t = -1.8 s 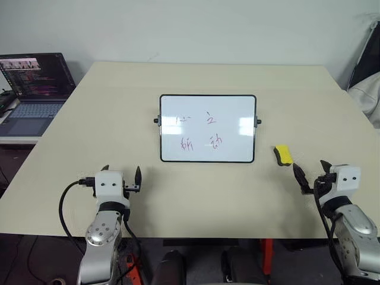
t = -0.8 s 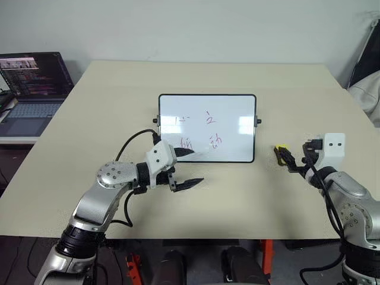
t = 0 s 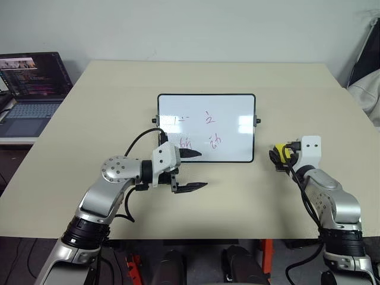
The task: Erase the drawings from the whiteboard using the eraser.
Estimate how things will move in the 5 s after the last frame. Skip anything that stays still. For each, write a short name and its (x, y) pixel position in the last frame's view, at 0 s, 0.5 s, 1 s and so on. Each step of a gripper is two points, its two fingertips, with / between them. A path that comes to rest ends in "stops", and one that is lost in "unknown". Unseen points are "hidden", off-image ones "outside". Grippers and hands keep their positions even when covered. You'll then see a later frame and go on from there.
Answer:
yellow and black eraser: (283, 155) (280, 152) (249, 137) (221, 116) (214, 109) (208, 112) (210, 125) (217, 123) (224, 114) (239, 138) (238, 145)
left gripper: (202, 154)/(208, 183) (197, 157)/(204, 185) (183, 146)/(195, 171) (174, 135)/(189, 157) (175, 134)/(190, 156) (177, 135)/(192, 157) (181, 136)/(195, 158) (182, 136)/(197, 158) (175, 142)/(190, 163) (171, 151)/(186, 172) (173, 157)/(187, 179)
right gripper: (270, 150)/(291, 148) (270, 149)/(286, 148) (240, 137)/(253, 132) (215, 119)/(227, 112) (210, 113)/(220, 105) (205, 116)/(214, 108) (206, 130)/(215, 121) (213, 128)/(222, 119) (218, 117)/(229, 108) (231, 140)/(243, 131) (231, 148)/(242, 140)

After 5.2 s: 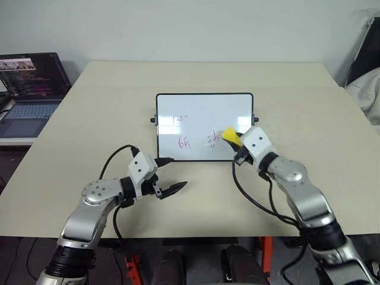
yellow and black eraser: (232, 138) (217, 148) (215, 142) (218, 142) (222, 151) (222, 147) (223, 135) (221, 144) (221, 145) (218, 148) (206, 134)
left gripper: (174, 159)/(188, 182) (177, 156)/(191, 179) (178, 156)/(191, 179) (179, 156)/(193, 179) (180, 156)/(194, 179) (180, 156)/(194, 179) (161, 152)/(179, 172) (135, 143)/(157, 157) (129, 139)/(153, 150) (131, 137)/(155, 149) (137, 136)/(160, 149)
right gripper: (227, 141)/(237, 133) (214, 153)/(220, 143) (213, 148)/(218, 137) (216, 148)/(222, 138) (221, 157)/(226, 147) (221, 152)/(226, 142) (216, 138)/(226, 129) (213, 146)/(224, 138) (212, 147)/(224, 139) (210, 151)/(221, 143) (198, 137)/(209, 128)

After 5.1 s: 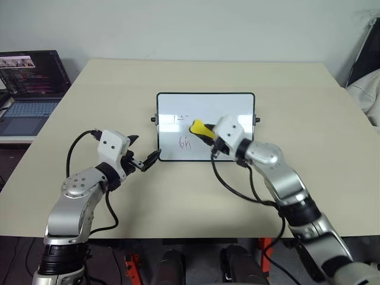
yellow and black eraser: (202, 131) (179, 111) (179, 116) (182, 110) (172, 120) (174, 115) (174, 114) (175, 116) (175, 119) (190, 115) (222, 144)
left gripper: (139, 136)/(161, 149) (141, 136)/(162, 150) (142, 137)/(164, 151) (144, 138)/(166, 152) (147, 139)/(168, 153) (148, 140)/(169, 154) (149, 140)/(170, 154) (150, 140)/(171, 154) (152, 140)/(172, 154) (142, 147)/(164, 161) (139, 154)/(159, 169)
right gripper: (195, 134)/(205, 125) (177, 117)/(182, 106) (178, 122)/(181, 111) (181, 116)/(183, 105) (173, 126)/(174, 114) (174, 121)/(176, 110) (174, 120)/(176, 109) (174, 121)/(177, 111) (172, 123)/(177, 114) (185, 118)/(193, 109) (214, 147)/(225, 138)

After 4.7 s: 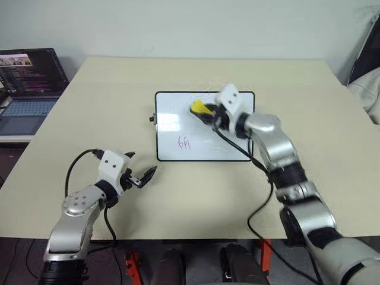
yellow and black eraser: (202, 110) (235, 166) (211, 149) (189, 144) (183, 136) (185, 132) (206, 128) (255, 146) (279, 155) stops
left gripper: (135, 153)/(157, 166) (141, 154)/(160, 171) (142, 159)/(160, 175) (145, 157)/(164, 174) (148, 156)/(167, 173) (151, 156)/(169, 173) (163, 148)/(181, 167) (207, 143)/(218, 168) (235, 145)/(241, 173) (214, 148)/(224, 173) (151, 159)/(173, 171)
right gripper: (195, 113)/(205, 105) (226, 169)/(237, 161) (205, 154)/(213, 144) (187, 149)/(191, 138) (183, 142)/(185, 130) (185, 137)/(186, 125) (201, 133)/(208, 122) (247, 147)/(259, 142) (272, 153)/(286, 152) (272, 145)/(292, 144) (279, 152)/(305, 151)

